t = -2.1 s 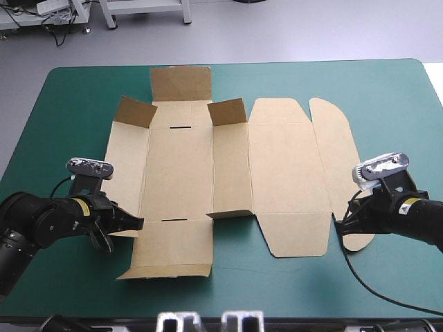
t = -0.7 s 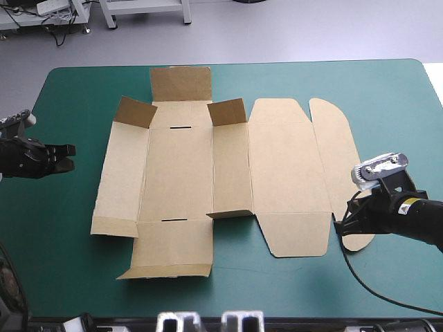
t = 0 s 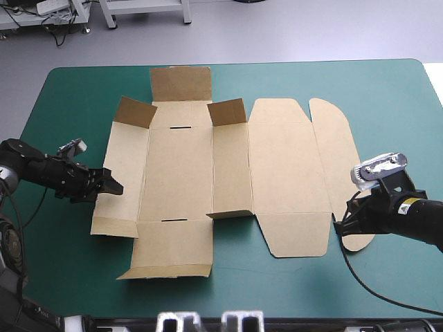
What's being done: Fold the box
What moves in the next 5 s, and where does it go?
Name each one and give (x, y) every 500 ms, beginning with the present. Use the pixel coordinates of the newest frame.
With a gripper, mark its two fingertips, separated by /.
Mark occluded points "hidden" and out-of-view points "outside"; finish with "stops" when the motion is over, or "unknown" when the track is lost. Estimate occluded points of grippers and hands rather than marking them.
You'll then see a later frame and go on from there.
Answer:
brown cardboard box: (228, 176) (230, 176) (234, 169) (244, 148) (240, 184) (241, 184) (250, 186) (248, 190) (244, 191) stops
left gripper: (123, 191)/(112, 192) (129, 195)/(125, 195) (132, 179)/(129, 179) (135, 141)/(131, 139) (163, 146)/(159, 141) (184, 139)/(182, 132) (188, 136)/(186, 129) (186, 137)/(186, 130) (180, 135)/(180, 129) (184, 132)/(184, 126) (186, 130)/(186, 123)
right gripper: (334, 224)/(336, 232) (334, 224)/(336, 232) (334, 224)/(336, 232) (334, 224)/(336, 232) (332, 215)/(335, 223) (338, 192)/(341, 202) (340, 175)/(342, 184) (328, 112)/(330, 119) (318, 61)/(319, 67) (310, 80)/(312, 86) (306, 98)/(308, 105)

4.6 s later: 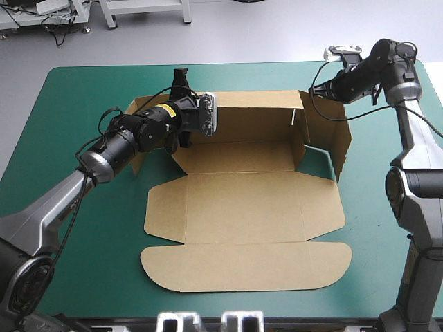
brown cardboard box: (244, 190) (240, 190) (239, 190) (239, 190) (239, 190) (239, 190) (240, 189) (243, 186) (250, 189) (261, 197) (281, 212)
left gripper: (185, 131)/(185, 124) (187, 130)/(187, 123) (187, 130)/(187, 123) (187, 131)/(187, 124) (192, 135)/(192, 127) (197, 144)/(192, 124) (202, 152)/(194, 122) (205, 155)/(198, 123) (214, 172)/(210, 134) (202, 159)/(196, 132) (160, 136)/(155, 121)
right gripper: (309, 89)/(311, 95) (304, 101)/(306, 109) (305, 118)/(309, 115) (303, 147)/(303, 129) (305, 151)/(303, 131) (294, 147)/(302, 130) (285, 140)/(301, 129) (290, 124)/(300, 131) (298, 117)/(299, 134) (299, 117)/(300, 133) (306, 123)/(310, 131)

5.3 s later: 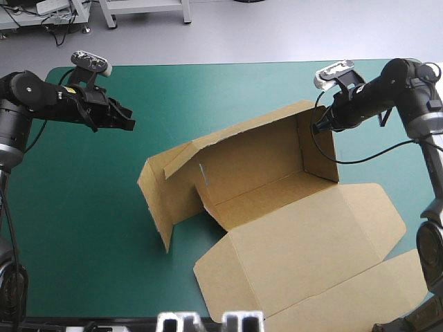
brown cardboard box: (293, 221) (277, 206) (270, 199) (271, 199) (271, 196) (274, 180) (271, 147) (263, 141) (275, 146) (278, 144) (268, 138)
left gripper: (134, 127)/(132, 116) (133, 118)/(131, 110) (127, 117)/(126, 112) (112, 119)/(112, 114) (112, 120)/(112, 115) (102, 115)/(102, 110) (95, 109)/(95, 104) (139, 109)/(139, 105) (177, 105)/(177, 100) (192, 99)/(192, 94) (193, 92)/(191, 91)
right gripper: (311, 129)/(318, 130) (298, 108)/(308, 113) (297, 114)/(313, 117) (298, 128)/(316, 131) (293, 129)/(310, 135) (304, 111)/(317, 117) (329, 80)/(339, 85) (324, 77)/(333, 81) (314, 82)/(325, 85) (303, 80)/(313, 83) (295, 78)/(305, 82)

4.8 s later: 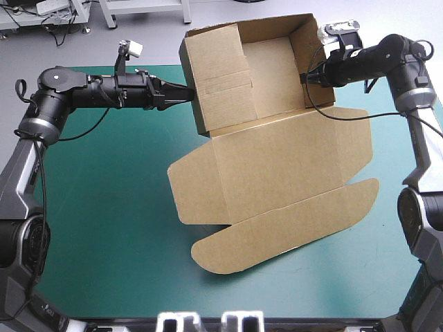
brown cardboard box: (273, 139) (260, 136) (251, 138) (246, 144) (253, 163) (253, 182) (253, 201) (255, 202) (258, 203) (258, 203) (278, 207)
left gripper: (195, 97)/(194, 91) (189, 83)/(184, 90) (190, 85)/(181, 93) (191, 90)/(179, 98) (196, 106)/(183, 112) (205, 120)/(188, 126) (215, 133)/(193, 139) (213, 121)/(197, 129) (208, 108)/(197, 117) (164, 126)/(161, 132) (146, 192)/(142, 199)
right gripper: (300, 78)/(310, 82) (285, 79)/(296, 82) (273, 80)/(284, 83) (265, 85)/(276, 88) (269, 102)/(281, 103) (273, 119)/(289, 124) (277, 136)/(296, 143) (281, 128)/(299, 136) (286, 118)/(303, 128) (289, 114)/(308, 123) (279, 124)/(297, 131)

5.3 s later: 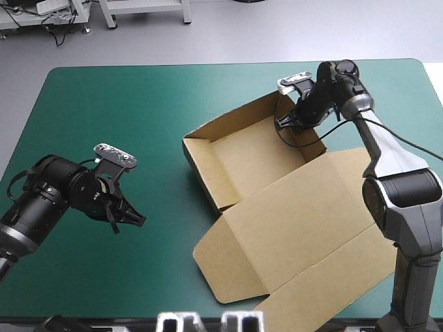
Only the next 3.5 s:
brown cardboard box: (300, 212) (337, 197) (374, 182) (379, 179) (378, 177) stops
left gripper: (145, 219)/(141, 225) (143, 218)/(139, 225) (140, 217)/(137, 224) (141, 213)/(138, 220) (144, 209)/(140, 216) (140, 206)/(136, 213) (138, 208)/(134, 216) (145, 219)/(142, 227)
right gripper: (277, 125)/(293, 129) (340, 117)/(356, 125) (403, 109)/(419, 120) (392, 89)/(403, 99) (364, 67)/(371, 74) (329, 97)/(332, 103) (323, 188)/(326, 195) (336, 226)/(339, 234)

